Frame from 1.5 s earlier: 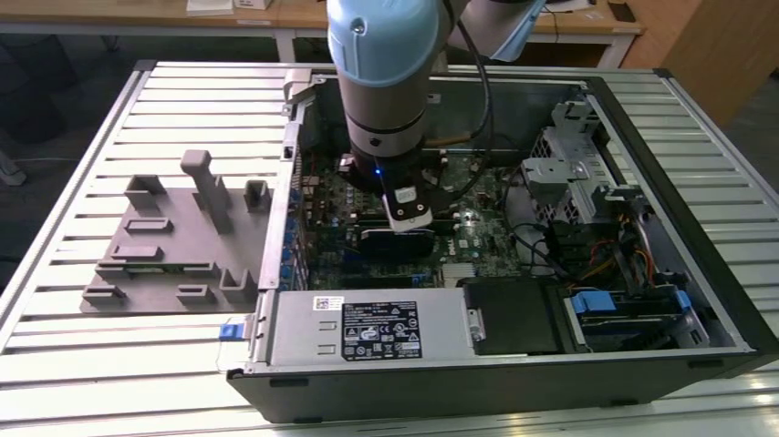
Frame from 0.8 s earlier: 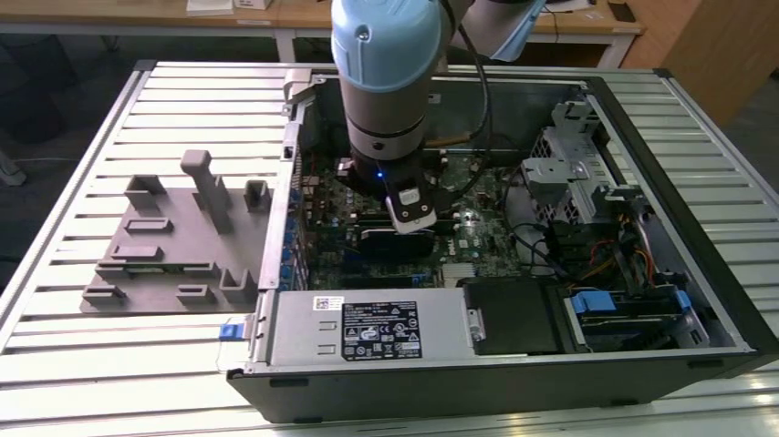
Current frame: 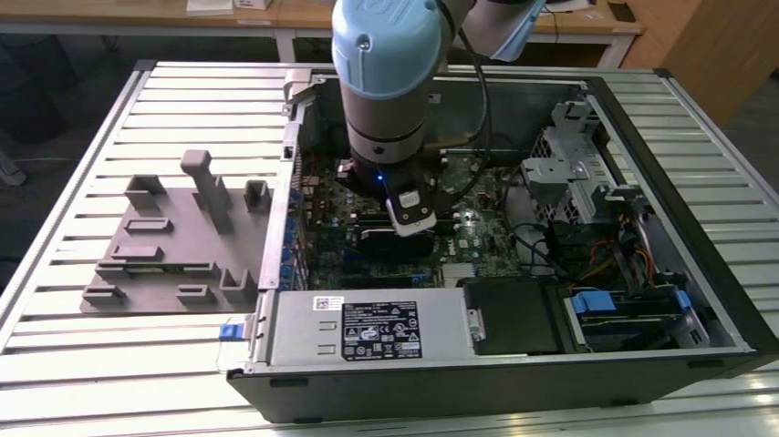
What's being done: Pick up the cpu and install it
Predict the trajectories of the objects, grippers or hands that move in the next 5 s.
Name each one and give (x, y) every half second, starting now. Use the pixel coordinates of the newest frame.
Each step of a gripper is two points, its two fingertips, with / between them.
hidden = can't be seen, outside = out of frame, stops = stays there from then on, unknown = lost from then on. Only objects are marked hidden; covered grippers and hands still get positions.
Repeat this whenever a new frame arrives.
gripper: (386, 210)/(386, 210) (386, 210)/(385, 210) (385, 209)/(385, 209) (384, 208)/(384, 208) (382, 208)/(382, 208) (382, 207)/(382, 207) (382, 202)/(382, 202) (383, 194)/(382, 194) (384, 187)/(383, 187) (391, 186)/(390, 186) (394, 187)/(394, 187)

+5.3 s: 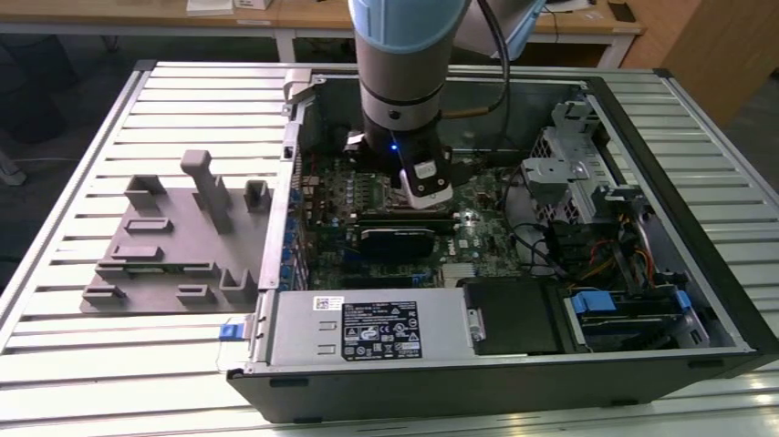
gripper: (397, 188)/(396, 188) (398, 190)/(398, 190) (399, 194)/(398, 193) (398, 198)/(398, 198) (398, 201)/(398, 201) (396, 204)/(396, 204) (391, 206)/(390, 205) (389, 208)/(388, 208) stops

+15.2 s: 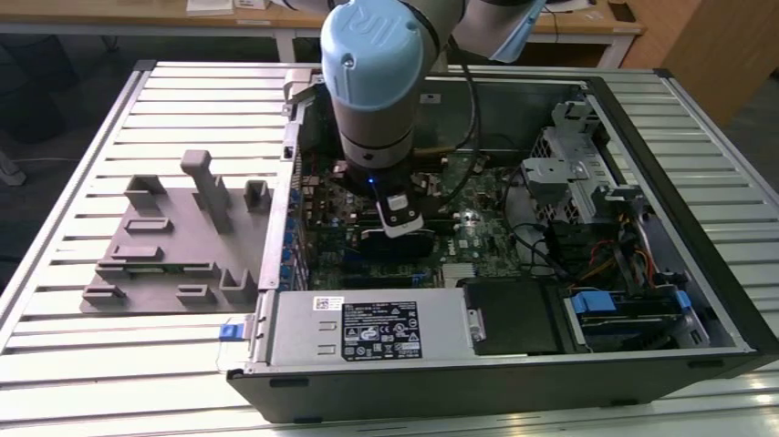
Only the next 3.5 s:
gripper: (381, 209)/(381, 209) (382, 207)/(381, 207) (382, 198)/(382, 198) (388, 199)/(388, 199) (393, 199)/(392, 199) (395, 195)/(395, 195) (401, 195)/(401, 195) (407, 193)/(406, 193)

